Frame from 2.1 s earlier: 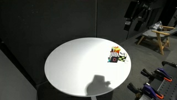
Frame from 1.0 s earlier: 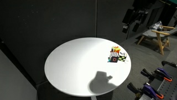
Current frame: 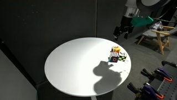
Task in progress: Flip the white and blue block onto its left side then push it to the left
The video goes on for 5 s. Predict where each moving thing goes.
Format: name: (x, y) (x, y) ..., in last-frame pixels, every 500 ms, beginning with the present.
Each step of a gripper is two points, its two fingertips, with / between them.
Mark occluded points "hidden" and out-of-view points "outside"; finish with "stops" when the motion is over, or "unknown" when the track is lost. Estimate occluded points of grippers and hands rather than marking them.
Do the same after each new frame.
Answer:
gripper: (125, 39)/(116, 41) (123, 42)/(115, 44) (122, 42)/(114, 44) (123, 44)/(115, 46) (123, 45)/(115, 48) (123, 46)/(115, 48) (123, 47)/(116, 49) (122, 47)/(115, 50) (121, 49)/(114, 52) stops

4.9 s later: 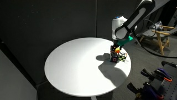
white and blue patterned block: (114, 57) (114, 57) (114, 57) (114, 57) (114, 57) (114, 58) (113, 58) (113, 58) (113, 58) (113, 59) (112, 60)
gripper: (121, 50)/(114, 53) (121, 51)/(114, 54) (121, 51)/(114, 54) (121, 50)/(115, 54) (121, 50)/(115, 54) (120, 50)/(114, 55) (119, 50)/(113, 55) (118, 50)/(113, 55) (118, 51)/(113, 56) (118, 53)/(113, 58) (119, 56)/(113, 62)

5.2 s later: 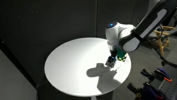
gripper: (119, 57)/(113, 63) (119, 57)/(113, 63) (119, 57)/(112, 61) (120, 54)/(112, 58) (122, 52)/(113, 54) (122, 50)/(113, 52) (121, 50)/(113, 52) (120, 50)/(112, 53) stops

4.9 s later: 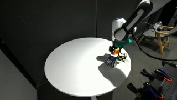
white and blue patterned block: (112, 61) (112, 61) (112, 61) (112, 61) (112, 61) (112, 61) (111, 62) (110, 63) (109, 65) (108, 67) (106, 70)
gripper: (120, 52)/(112, 54) (120, 51)/(113, 54) (120, 52)/(113, 54) (120, 51)/(113, 54) (121, 51)/(114, 54) (121, 52)/(114, 55) (120, 53)/(114, 57) (119, 53)/(113, 58) (118, 54)/(112, 59) (117, 56)/(111, 61) (116, 58)/(110, 64)

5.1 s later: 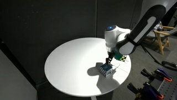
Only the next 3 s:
gripper: (115, 58)/(110, 64) (115, 61)/(109, 67) (117, 60)/(110, 66) (120, 58)/(111, 62) (122, 55)/(113, 59) (124, 52)/(115, 56) (125, 49)/(117, 53)

